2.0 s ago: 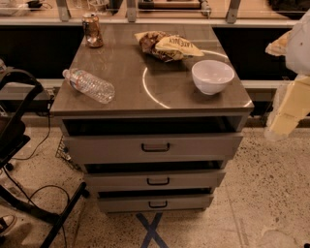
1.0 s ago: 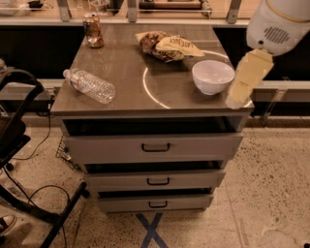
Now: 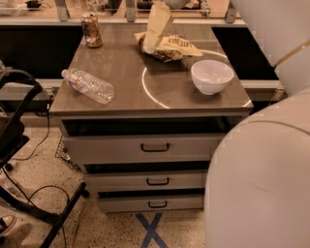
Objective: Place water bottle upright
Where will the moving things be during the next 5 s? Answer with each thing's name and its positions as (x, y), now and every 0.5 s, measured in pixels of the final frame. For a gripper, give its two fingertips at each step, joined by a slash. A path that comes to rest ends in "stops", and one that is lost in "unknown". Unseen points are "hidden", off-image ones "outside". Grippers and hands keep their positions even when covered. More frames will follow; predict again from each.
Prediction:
clear plastic water bottle: (90, 86) (90, 86) (90, 86) (90, 86) (90, 86) (90, 86) (90, 86) (90, 86) (91, 84) (93, 80) (93, 78)
robot gripper with yellow fingers: (148, 51)/(174, 1) (128, 51)/(155, 2) (107, 51)/(136, 2) (85, 54)/(117, 6) (62, 64)/(96, 17) (60, 77)/(94, 34) (64, 90)/(100, 54) (75, 95)/(111, 65) (83, 94)/(111, 71) (88, 90)/(105, 73) (90, 89)/(103, 74)

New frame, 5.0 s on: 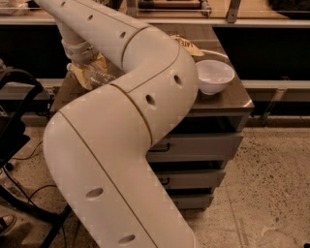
clear plastic water bottle: (93, 78) (98, 72) (104, 60) (117, 53) (121, 57) (117, 55) (118, 33) (114, 20) (109, 13) (100, 18) (90, 23)
robot gripper with yellow fingers: (90, 89)/(103, 74) (92, 83)/(108, 67) (97, 71)/(118, 56) (106, 64)/(127, 50) (112, 72)/(130, 57) (107, 70)/(122, 55) (107, 48)/(120, 35) (102, 31)/(115, 20) (95, 21)/(111, 12) (86, 26)/(103, 17) (77, 31)/(94, 22)

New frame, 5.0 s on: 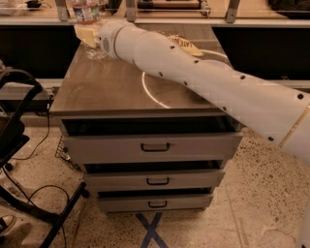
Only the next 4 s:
clear plastic water bottle: (90, 23) (85, 32) (85, 39) (88, 46) (90, 53) stops
robot gripper with yellow fingers: (77, 31)/(94, 22) (73, 40)/(91, 31) (73, 48)/(92, 39) (76, 56)/(95, 46) (79, 63)/(98, 54) (79, 63)/(98, 54) (79, 63)/(98, 54) (75, 64)/(101, 53) (67, 68)/(110, 50)

